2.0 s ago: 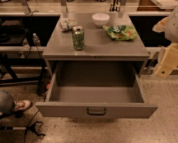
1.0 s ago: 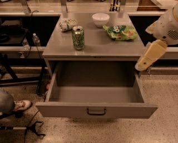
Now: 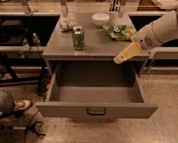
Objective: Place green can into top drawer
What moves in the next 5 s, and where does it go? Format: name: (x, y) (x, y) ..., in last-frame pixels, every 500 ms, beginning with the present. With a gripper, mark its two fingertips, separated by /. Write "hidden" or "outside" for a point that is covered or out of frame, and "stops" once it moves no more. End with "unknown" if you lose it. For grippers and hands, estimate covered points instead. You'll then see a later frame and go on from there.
green can: (78, 38) (78, 38) (78, 38) (78, 38) (78, 38) (78, 38) (78, 38) (79, 37) (80, 37) (94, 38) (98, 39)
robot gripper with yellow fingers: (115, 61)/(131, 39) (111, 58)/(127, 37) (103, 52)/(119, 30) (93, 48)/(107, 28) (85, 46)/(100, 27) (78, 45)/(94, 27) (73, 44)/(88, 27) (74, 39)/(81, 30) (75, 38)/(80, 31) (90, 39)/(94, 32) (94, 40)/(98, 33)

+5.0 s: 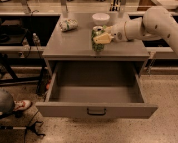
green can: (98, 39) (100, 46) (102, 54) (103, 59) (102, 66) (101, 74) (100, 81) (101, 87) (101, 90) stops
robot gripper with yellow fingers: (94, 40)/(98, 33) (96, 47)/(100, 40) (97, 56)/(101, 47) (98, 62)/(101, 53) (98, 69)/(101, 61) (96, 77)/(99, 69) (96, 84)/(99, 77) (97, 90)/(100, 83) (97, 94)/(100, 87) stops

